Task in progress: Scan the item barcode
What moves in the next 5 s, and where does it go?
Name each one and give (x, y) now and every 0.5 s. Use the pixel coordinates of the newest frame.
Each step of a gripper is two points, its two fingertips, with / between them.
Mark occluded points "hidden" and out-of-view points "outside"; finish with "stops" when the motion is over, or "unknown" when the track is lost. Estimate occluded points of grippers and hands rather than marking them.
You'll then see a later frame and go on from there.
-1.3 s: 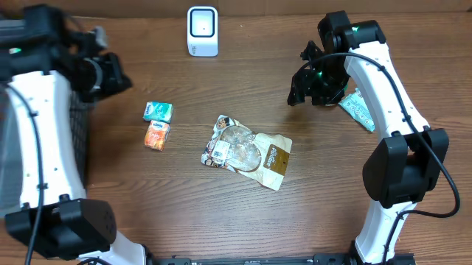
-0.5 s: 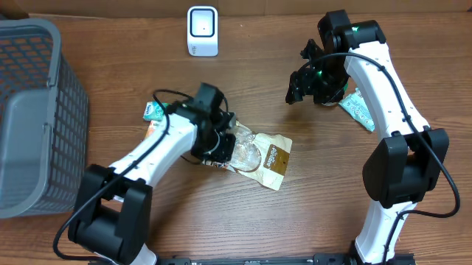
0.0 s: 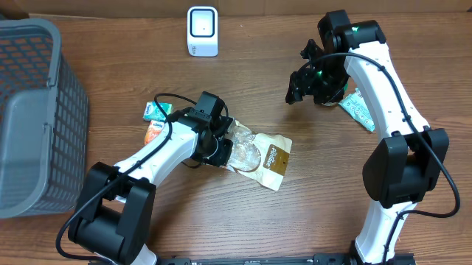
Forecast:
robot's left gripper: (223, 158)/(223, 158) (218, 130)/(218, 130) (215, 135)/(215, 135) (223, 147)/(224, 147) (224, 143)/(224, 143) (212, 128)/(212, 128) (217, 140)/(217, 140) stops
robot's right gripper: (289, 103)/(313, 102) (289, 103)/(313, 103) (289, 103)/(312, 103) (289, 103)/(312, 102) (287, 104)/(310, 104) (286, 106)/(309, 106) (279, 111)/(301, 113) (272, 127)/(291, 129) (267, 132)/(285, 135) (241, 148)/(257, 149) (242, 146)/(247, 147)

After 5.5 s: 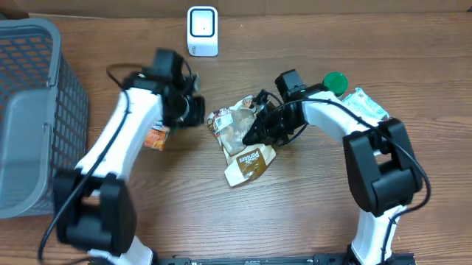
beige and brown snack pouch: (242, 140) (253, 108) (258, 100) hidden hidden (225, 10) (223, 15) (220, 15) (221, 24) (331, 58) (367, 91)
robot's left gripper: (202, 122)/(202, 122) (147, 97)/(148, 97) (109, 104)/(145, 95) stops
robot's right gripper: (245, 143)/(246, 143) (261, 118)/(261, 118) (266, 114)/(266, 114) (258, 58)/(258, 58) (242, 12)/(242, 12) (228, 13)/(228, 13) (232, 21)/(232, 21) (227, 20)/(227, 20) (230, 31)/(230, 30) (356, 50)/(356, 50) (372, 94)/(372, 94)

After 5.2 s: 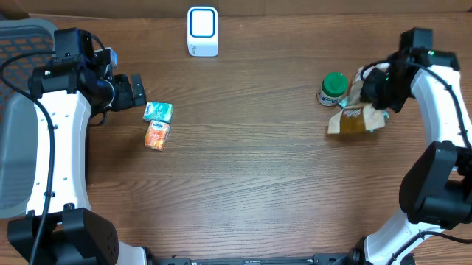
beige and brown snack pouch: (361, 103) (356, 110) (350, 117) stops
small teal tissue pack: (158, 112) (158, 112) (158, 112) (158, 112) (158, 112) (158, 112) (158, 112) (197, 109) (206, 109) stops
small orange tissue pack: (157, 135) (157, 135) (157, 135) (157, 135) (157, 135) (157, 135) (157, 135) (157, 135) (157, 135) (157, 135) (167, 138)
robot's left gripper: (108, 105)/(145, 95) (108, 105)/(145, 95) (108, 105)/(145, 95) (108, 105)/(145, 95) (107, 100)/(144, 89) (126, 119)/(127, 119) (141, 112)/(141, 112) (186, 110)/(186, 110) (161, 102)/(162, 102) (141, 125)/(141, 125) (151, 130)/(151, 130)
robot's right gripper: (358, 99)/(362, 101) (349, 103)/(371, 116) (316, 64)/(343, 73) (231, 80)/(255, 83) (240, 79)/(264, 83) (241, 84)/(265, 87) (241, 85)/(266, 88) (242, 86)/(267, 89) (252, 91)/(277, 94) (267, 85)/(291, 89) (266, 87)/(290, 91)

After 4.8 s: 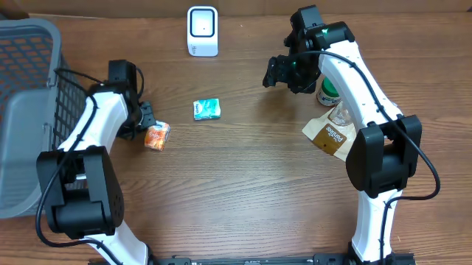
small orange tissue pack: (157, 135) (181, 143) (188, 148) (188, 148) (188, 148) (190, 148) (193, 147) (195, 146) (193, 148) (203, 145) (208, 144)
robot's left gripper: (141, 127)/(142, 127) (176, 132)/(176, 132) (185, 131)/(185, 131) (154, 88)/(155, 88) (132, 95)/(163, 87) (129, 97)/(163, 89) (121, 92)/(155, 89) stops
robot's right gripper: (265, 86)/(290, 90) (266, 88)/(290, 92) (248, 97)/(273, 99) (217, 124)/(235, 123) (192, 135)/(205, 132) (187, 150)/(196, 143) (190, 148)/(202, 141) (196, 135)/(209, 125) (201, 139)/(205, 135) (212, 146)/(213, 146) (250, 127)/(250, 127)

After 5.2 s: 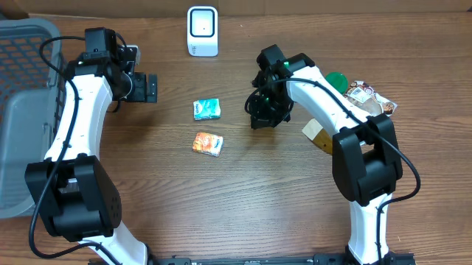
small orange tissue pack: (208, 144) (208, 144) (208, 144) (208, 144) (208, 144) (208, 144) (207, 144) (207, 144) (221, 123) (243, 83) (246, 85)
robot's right gripper: (254, 127)/(254, 127) (255, 122)/(263, 123) (240, 122)/(256, 119) (232, 126)/(247, 121) (214, 136)/(229, 130) (213, 140)/(227, 134) (211, 142)/(223, 138) (216, 144)/(216, 144) (229, 116)/(230, 116) (257, 88)/(257, 88) (257, 95)/(257, 95)

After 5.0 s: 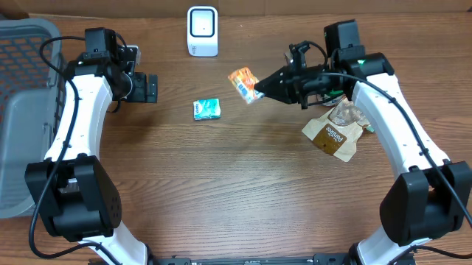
small orange tissue pack: (246, 85) (242, 46) (233, 2) (213, 4) (196, 16) (195, 16) (228, 28) (268, 75) (283, 107) (290, 116) (294, 121)
robot's right gripper: (257, 95)/(257, 95) (262, 73)/(262, 73) outside (221, 5)/(221, 5) (204, 21)/(205, 21) (204, 23)/(204, 22) (233, 29)/(233, 29) (288, 88)/(289, 88) (292, 112)/(292, 112) (297, 113)/(308, 116) (245, 72)/(267, 73)

